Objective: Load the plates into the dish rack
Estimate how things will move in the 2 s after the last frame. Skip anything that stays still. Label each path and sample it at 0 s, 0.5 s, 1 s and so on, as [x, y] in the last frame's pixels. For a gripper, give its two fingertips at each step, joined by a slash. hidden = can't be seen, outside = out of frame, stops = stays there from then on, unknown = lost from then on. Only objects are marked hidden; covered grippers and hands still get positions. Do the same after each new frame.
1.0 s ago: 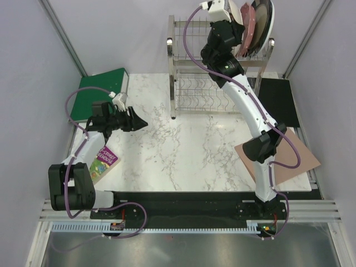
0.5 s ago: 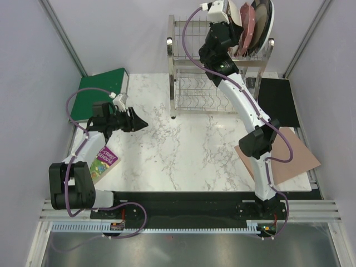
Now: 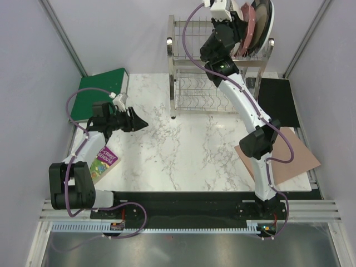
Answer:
robot's left gripper: [142, 124]/[148, 124] [140, 123]/[151, 124] [142, 109]/[155, 117] [147, 117]/[160, 126] [146, 122]/[160, 130]
robot's right gripper: [240, 21]/[247, 21] [245, 1]/[264, 2] [252, 81]/[281, 76] [249, 129]/[272, 124] [248, 123]/[272, 118]

